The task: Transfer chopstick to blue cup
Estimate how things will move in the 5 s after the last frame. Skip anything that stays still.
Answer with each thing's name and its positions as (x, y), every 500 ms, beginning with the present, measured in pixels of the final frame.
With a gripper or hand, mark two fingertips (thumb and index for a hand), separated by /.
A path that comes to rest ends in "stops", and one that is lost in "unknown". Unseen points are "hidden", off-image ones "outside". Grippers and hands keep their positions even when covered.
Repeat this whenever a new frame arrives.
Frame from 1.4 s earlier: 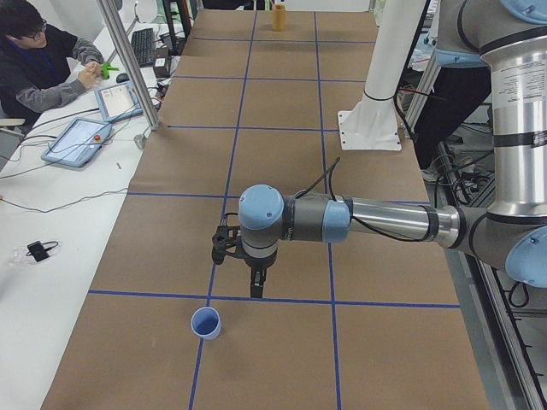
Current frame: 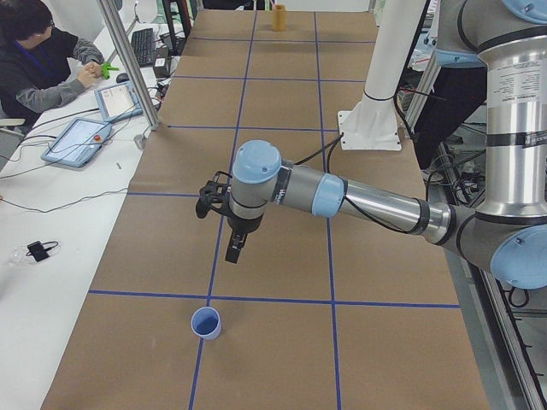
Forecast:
blue cup: (206, 323) (206, 323) (206, 323) (206, 323) (206, 323) (206, 323) (206, 323) (204, 315) (211, 257) (224, 203) (249, 164)
robot's left gripper: (232, 259)/(243, 230) (213, 254)/(229, 227) (207, 252)/(224, 226) (202, 298)/(217, 269) (201, 311)/(216, 283) (207, 315)/(221, 290) (205, 320)/(218, 300) (210, 304)/(211, 302) (208, 256)/(209, 254) (227, 186)/(227, 185) (251, 140)/(251, 139)

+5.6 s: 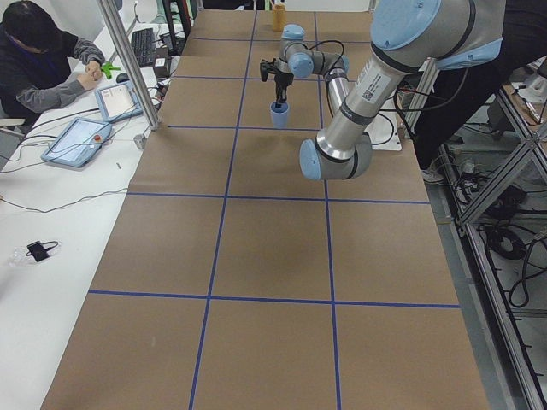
robot's left gripper: (277, 109)/(277, 108) (281, 109)/(281, 108) (284, 110)/(284, 109) (286, 111)/(286, 110) (285, 112)/(284, 103) (288, 97)/(287, 84) (263, 111)/(268, 98) (224, 141)/(236, 127) (209, 213)/(223, 194) (209, 280)/(226, 252) (216, 291)/(233, 262)

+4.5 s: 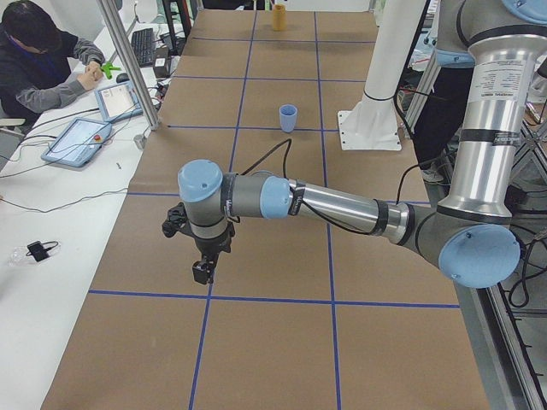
robot's left gripper: (209, 280)/(226, 252) (216, 291)/(233, 262) (222, 291)/(239, 263) (231, 292)/(247, 263) stops
robot's right gripper: (286, 2)/outside (284, 0)/outside (282, 2)/outside (276, 1)/outside (275, 1)/outside (274, 2)/outside (274, 4)/(269, 0) stops

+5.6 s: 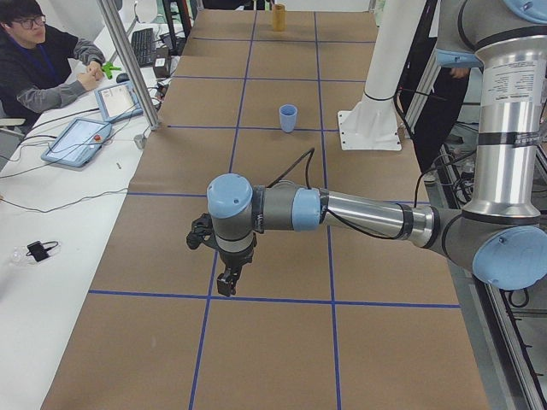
robot's right gripper: (269, 3)/(269, 3) outside outside outside outside outside outside outside outside outside (256, 15)/(255, 15)

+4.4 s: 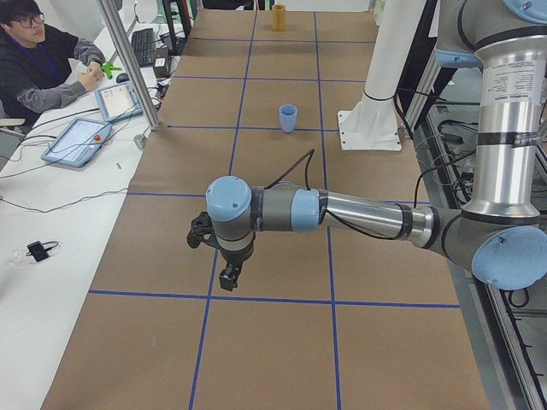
pink chopstick: hidden hidden hidden (264, 68) (269, 75) (273, 82) (278, 91) (283, 100) (287, 108) (287, 111) (286, 113)
robot's left gripper: (234, 285)/(248, 256) (235, 285)/(248, 256) (242, 290)/(254, 260) (247, 295)/(258, 264) (252, 301)/(262, 270) (260, 307)/(270, 275) stops
robot's right gripper: outside (254, 7)/(253, 7) (259, 36)/(257, 36) (260, 62)/(258, 61) (262, 68)/(261, 67) (273, 75)/(271, 75) (284, 86)/(282, 85) (286, 92)/(284, 92) (286, 101)/(284, 100) (286, 104)/(284, 104) (287, 107)/(285, 106)

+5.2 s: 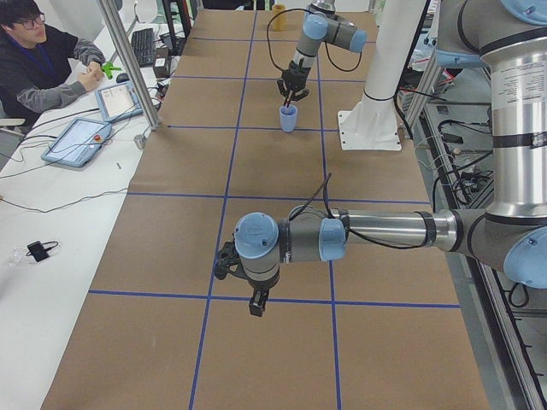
hand on the right: (91, 68)/(97, 77) (91, 68)/(97, 77) (91, 68)/(97, 77) (91, 68)/(97, 77) (91, 68)/(97, 77) (91, 68)/(97, 77) (91, 68)/(97, 77) (91, 68)/(97, 77) (87, 66)/(93, 74) (60, 49)/(60, 48) (45, 39)/(41, 32)
robot's right gripper: (287, 108)/(285, 108) (288, 111)/(287, 110) (295, 118)/(283, 114) (301, 114)/(281, 105) (287, 96)/(267, 85) (255, 70)/(237, 59) (239, 50)/(223, 39) (237, 45)/(222, 34) (233, 45)/(218, 33) (230, 41)/(216, 28) (233, 19)/(220, 6)

